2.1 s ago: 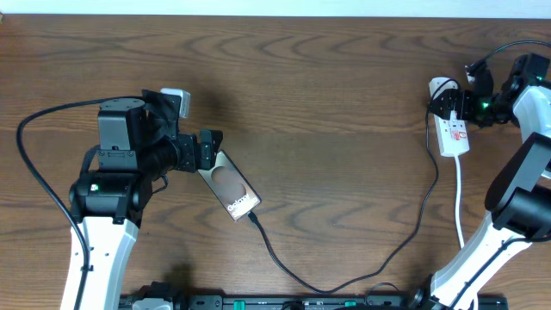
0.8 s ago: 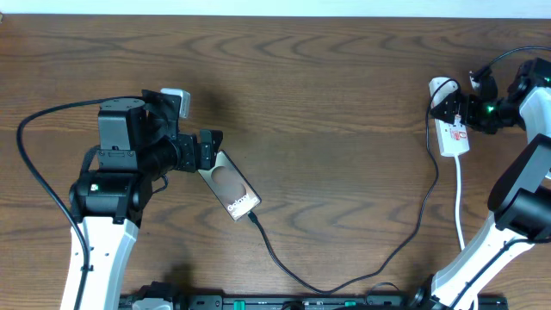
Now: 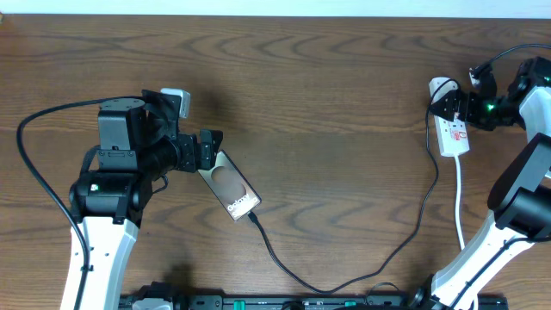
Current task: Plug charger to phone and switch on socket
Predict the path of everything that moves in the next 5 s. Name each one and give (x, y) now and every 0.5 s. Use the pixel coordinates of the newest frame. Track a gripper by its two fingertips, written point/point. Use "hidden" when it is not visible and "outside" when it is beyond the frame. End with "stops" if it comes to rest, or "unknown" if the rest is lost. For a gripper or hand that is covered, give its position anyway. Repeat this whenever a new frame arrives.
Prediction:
robot's right gripper: (432, 108)/(459, 116) (429, 109)/(457, 115) (431, 106)/(461, 110) (431, 105)/(460, 111) (430, 105)/(458, 111) (429, 104)/(456, 111) (428, 107)/(456, 114) (429, 109)/(456, 119) (482, 119)/(518, 138) (499, 79)/(549, 94) (496, 82)/(548, 97)

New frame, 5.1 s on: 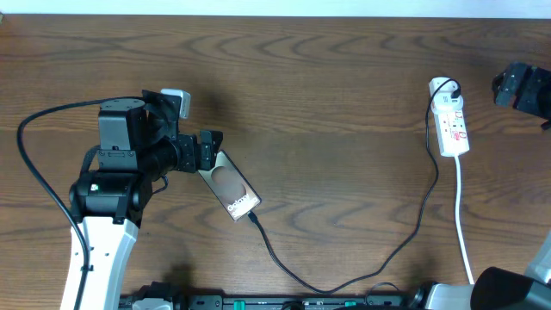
robot's left gripper: (181, 128)/(222, 135) (181, 128)/(222, 135) (177, 133)/(219, 143) (156, 156)/(206, 171) (155, 167)/(202, 179) (155, 173)/(199, 182) stops
robot's right gripper: (496, 82)/(548, 97) (496, 82)/(548, 97) (496, 82)/(548, 98) (496, 82)/(547, 98) (496, 82)/(548, 98) (496, 82)/(547, 98) (496, 82)/(547, 98) (496, 82)/(547, 98) (500, 56)/outside (421, 90)/(476, 80) (397, 163)/(447, 153)

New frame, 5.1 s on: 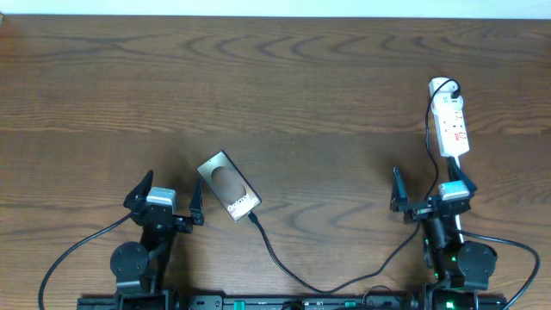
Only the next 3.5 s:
robot's right gripper: (395, 169)/(444, 160) (404, 176)/(451, 175) (408, 175)/(455, 177) stops

